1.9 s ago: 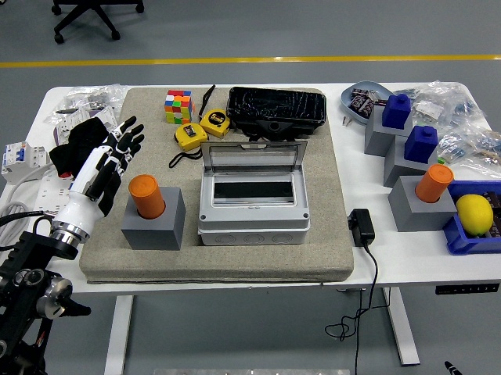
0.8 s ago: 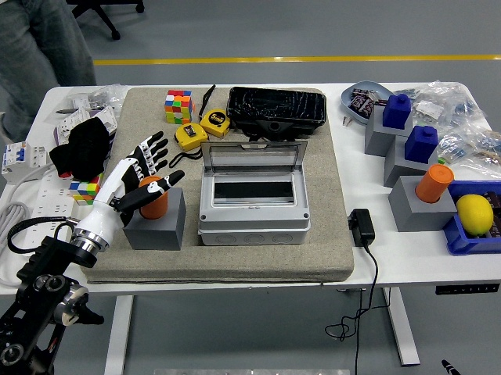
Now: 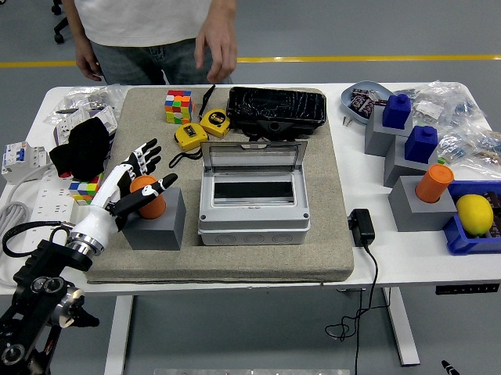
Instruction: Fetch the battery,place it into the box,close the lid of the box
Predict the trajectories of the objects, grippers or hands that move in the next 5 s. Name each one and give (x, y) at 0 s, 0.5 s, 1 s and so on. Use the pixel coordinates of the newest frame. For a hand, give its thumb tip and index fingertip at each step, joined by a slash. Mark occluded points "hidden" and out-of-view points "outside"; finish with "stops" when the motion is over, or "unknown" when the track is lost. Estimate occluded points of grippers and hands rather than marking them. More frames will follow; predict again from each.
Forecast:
left robot hand: (176, 176)/(156, 141) (175, 177)/(153, 142) (181, 187)/(157, 144) (183, 191)/(157, 144) (186, 193)/(164, 150) (189, 195)/(170, 157) (190, 195)/(173, 167) (191, 194)/(174, 184) (193, 194)/(170, 193) stops
human hand on the right: (199, 66)/(211, 81) (243, 141)/(242, 161) (241, 137)/(241, 162) (240, 133)/(240, 162) (240, 130)/(241, 162) (240, 129)/(241, 162) (240, 128)/(241, 162) stops

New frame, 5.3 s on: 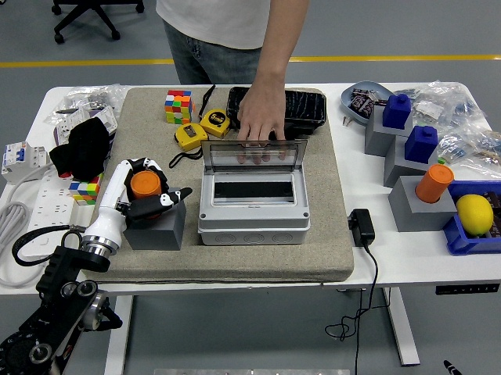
orange cylindrical battery: (148, 194) (146, 185) (162, 173) (220, 190) (254, 202) (266, 198) (261, 186) (259, 184) stops
left robot hand: (192, 190)/(166, 188) (192, 182)/(165, 178) (211, 182)/(186, 167) (265, 212)/(247, 189) (297, 229)/(281, 205) (310, 226)/(292, 202) (306, 211)/(287, 189) (304, 209)/(286, 185) (304, 210)/(287, 181) (304, 213)/(286, 182) (303, 209)/(286, 177)

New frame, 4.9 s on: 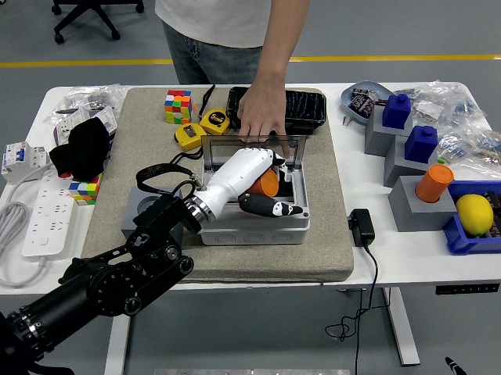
orange cylindrical battery: (258, 184) (245, 188) (233, 193) (233, 193) (233, 193) (233, 193) (237, 194) (251, 199) (264, 203) hidden hidden
left robot hand: (303, 210)/(285, 178) (305, 207)/(287, 177) (308, 208)/(291, 180) (314, 211)/(297, 183) (324, 194)/(308, 163) (318, 159)/(307, 114) (299, 135)/(292, 73) (275, 101)/(265, 51) (264, 101)/(247, 59) (258, 119)/(231, 85) (268, 147)/(240, 125)
human hand on the right: (240, 122)/(242, 162) (240, 121)/(243, 161) (240, 120)/(243, 160) (241, 119)/(244, 157) (268, 120)/(272, 136) (326, 138)/(330, 149) (321, 175)/(325, 195) (294, 174)/(292, 197) (311, 153)/(312, 165) (246, 135)/(244, 159) (245, 132)/(244, 158)

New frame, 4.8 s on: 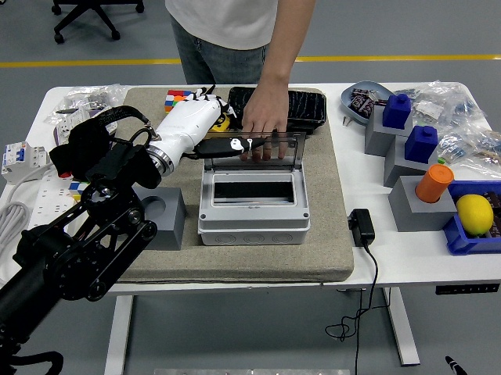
transparent box lid: (254, 151) (255, 160) (255, 180) (255, 187) stops
left robot hand: (265, 141)/(236, 116) (276, 158)/(248, 142) (290, 191)/(262, 174) (292, 140)/(267, 131) (169, 82)/(191, 72) (43, 84)/(88, 75) (27, 92)/(82, 85) (35, 95)/(91, 89) (45, 95)/(100, 96) (37, 95)/(93, 95) (36, 93)/(94, 95)
right robot hand: (430, 373)/(447, 358) (430, 373)/(448, 358) (431, 373)/(448, 359) (430, 373)/(447, 360) (434, 373)/(451, 356) (449, 373)/(466, 353) (450, 373)/(467, 353) (448, 373)/(465, 354) (445, 373)/(463, 355) stops
human hand on the right: (245, 133)/(244, 159) (245, 132)/(244, 157) (244, 131)/(243, 156) (174, 81)/(179, 94) (63, 57)/(70, 64) outside outside outside outside outside outside

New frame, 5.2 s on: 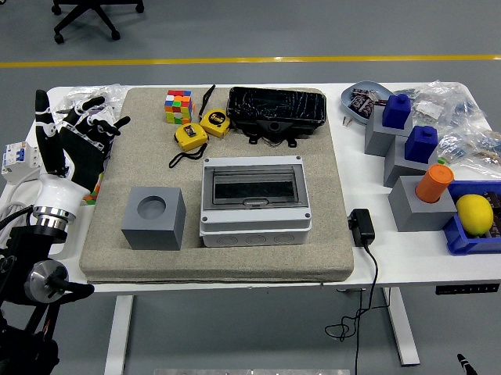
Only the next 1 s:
left robot hand: (41, 91)/(103, 99) (37, 95)/(92, 95) (36, 96)/(94, 98)

